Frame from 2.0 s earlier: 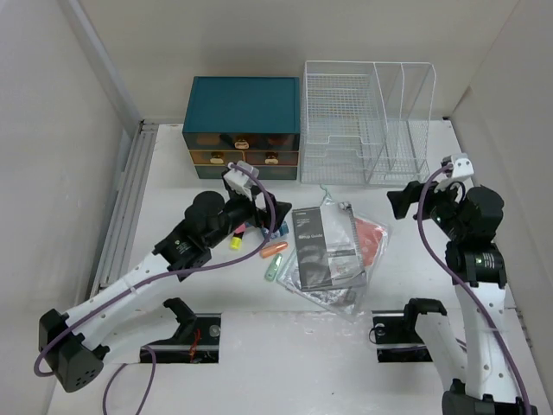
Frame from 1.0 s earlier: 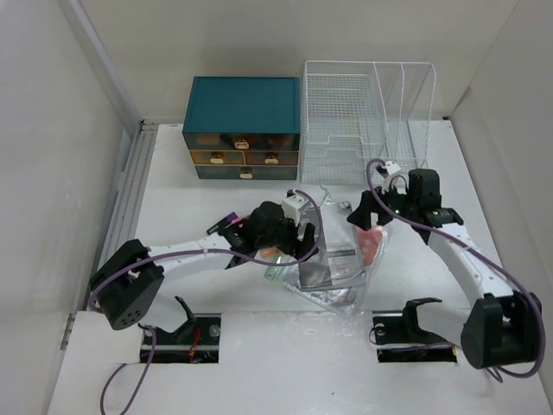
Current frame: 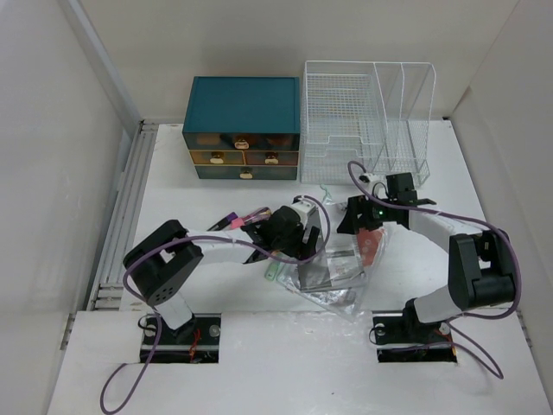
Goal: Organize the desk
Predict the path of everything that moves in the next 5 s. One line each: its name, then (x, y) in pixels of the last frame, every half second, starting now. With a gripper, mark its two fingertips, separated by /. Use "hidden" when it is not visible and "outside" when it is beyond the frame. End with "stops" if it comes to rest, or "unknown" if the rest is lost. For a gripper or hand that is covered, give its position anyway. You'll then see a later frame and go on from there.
grey and white setup guide booklet: (329, 247) (329, 246) (333, 245) (334, 245) (347, 228) (355, 188) (357, 98) (346, 86) (344, 78) (347, 97) (347, 97)
robot's left gripper: (295, 241)/(315, 252) (298, 240)/(318, 251) (301, 240)/(320, 250) (302, 239)/(322, 250) (306, 226)/(328, 238) (293, 182)/(318, 198) (273, 184)/(297, 198) stops
robot's right gripper: (337, 230)/(352, 225) (337, 232)/(354, 229) (337, 228)/(350, 226) (341, 230)/(341, 230) (351, 216)/(352, 214) (366, 180)/(368, 178) (373, 95)/(376, 93) (359, 77)/(361, 77) (357, 73)/(366, 71) (356, 68)/(380, 61) (382, 81)/(382, 81)

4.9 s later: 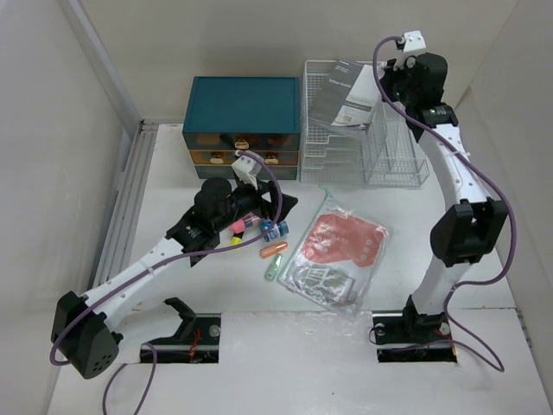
robot's right gripper: (381, 80)/(381, 80) (393, 85)/(393, 85) (390, 82)/(390, 82) (386, 85)/(386, 85) (380, 87)/(380, 87) (371, 87)/(371, 87) (368, 95)/(378, 93) (369, 95)/(382, 93) (368, 98)/(382, 99) (368, 107)/(381, 110) (358, 131)/(370, 135)

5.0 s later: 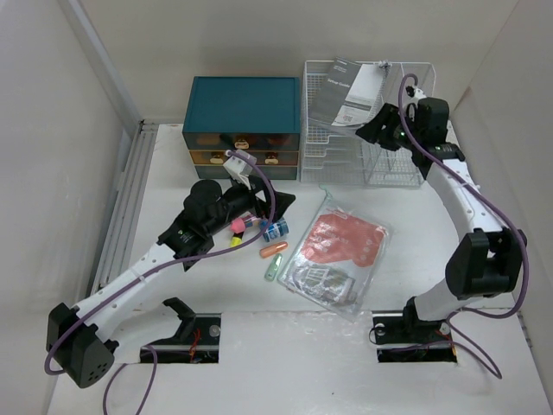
robot's right gripper: (357, 131)/(369, 135) (350, 125)/(363, 131) (358, 120)/(371, 128) (355, 122)/(366, 131) (348, 118)/(358, 125) (348, 120)/(351, 123) (350, 122)/(350, 122) (348, 125)/(348, 125) (354, 126)/(354, 126) (360, 122)/(360, 122) (368, 122)/(368, 122)

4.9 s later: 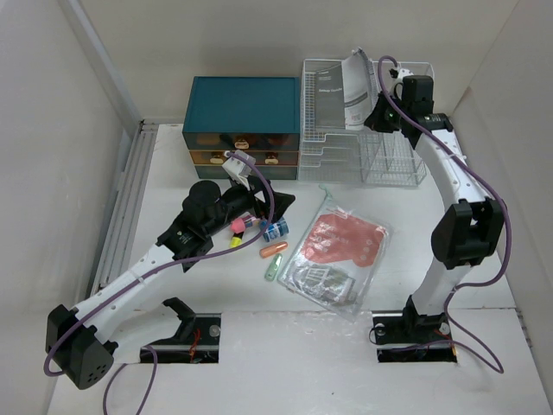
clear zip pouch with red brochure: (335, 257) (335, 257) (335, 257) (335, 257) (335, 257) (335, 257) (336, 256) (336, 255) (352, 231) (394, 160) (445, 93)
robot's left gripper: (270, 181)/(294, 196) (271, 181)/(294, 196) (275, 183)/(296, 198) (317, 238)/(325, 247) (314, 240)/(324, 247) (307, 234)/(318, 240) (309, 234)/(319, 240) (312, 234)/(322, 239) (315, 215)/(335, 228) (302, 180)/(323, 200) (286, 173)/(310, 193)
robot's right gripper: (367, 122)/(367, 122) (358, 120)/(380, 119) (381, 148)/(381, 148) (359, 207)/(380, 200) (364, 212)/(385, 218) (369, 224)/(391, 232) (367, 224)/(388, 232) (371, 226)/(371, 226) (378, 199)/(378, 199) (421, 148)/(421, 148) (515, 79)/(515, 79)

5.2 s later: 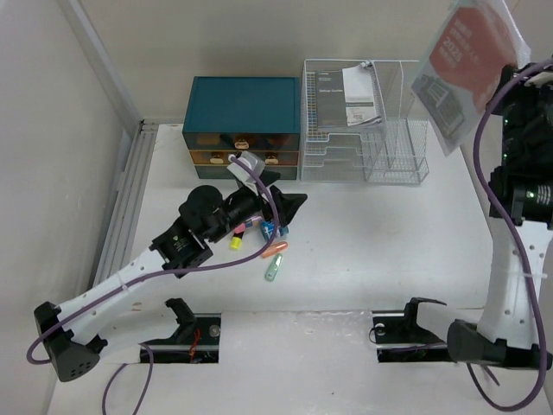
clear zip pouch with red brochure: (467, 69) (438, 68) (408, 68) (397, 79) (394, 96) (397, 101) (400, 100) stops
robot's left gripper: (280, 174)/(306, 194) (276, 175)/(302, 195) (274, 175)/(300, 196) (275, 176)/(301, 197) (274, 176)/(301, 196) (275, 176)/(301, 195) (258, 171)/(285, 179) (246, 165)/(255, 164) (223, 154)/(242, 151) (196, 145)/(218, 141) (200, 148)/(222, 145)
robot's right gripper: (511, 63)/(511, 63) (466, 58)/(466, 58) (427, 56)/(427, 56) (412, 69)/(412, 69) (405, 89)/(405, 89) (392, 96)/(412, 95) (413, 83)/(449, 78) (342, 164)/(350, 152) (293, 208)/(302, 195) (273, 238)/(292, 223) (256, 233)/(279, 220)

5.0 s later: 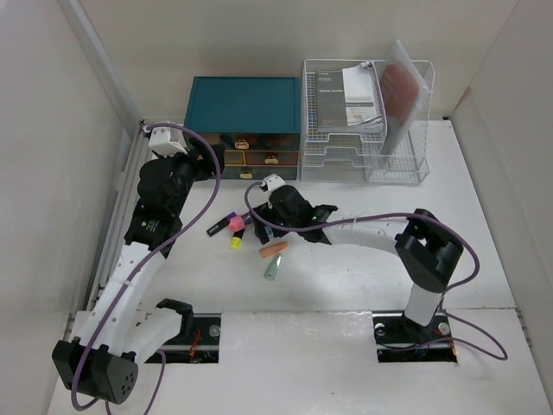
small blue jar: (273, 228) (274, 231) (277, 228) (296, 195) (319, 144) (319, 144) (320, 144) (311, 139) (296, 131) (276, 140) (273, 142)
wide translucent drawer with gold knob: (242, 141) (242, 141) (242, 141) (242, 141) (242, 141) (242, 141) (242, 141) (241, 143) (240, 147) (239, 153) (239, 155)
robot's left gripper: (200, 148)/(222, 145) (201, 148)/(223, 145) (203, 148)/(223, 145) (220, 152)/(236, 150) (227, 150)/(244, 147) (228, 146)/(245, 144) (232, 144)/(248, 142) (237, 144)/(248, 143) (235, 155)/(246, 155) (234, 164)/(246, 163) (235, 167)/(246, 166)
robot's right gripper: (256, 233)/(279, 220) (263, 230)/(282, 221) (272, 228)/(291, 216) (280, 201)/(296, 181) (314, 134)/(332, 122) (312, 141)/(326, 131) (311, 142)/(325, 133) (311, 137)/(325, 128) (286, 129)/(301, 121) (266, 138)/(284, 129) (260, 139)/(283, 133)

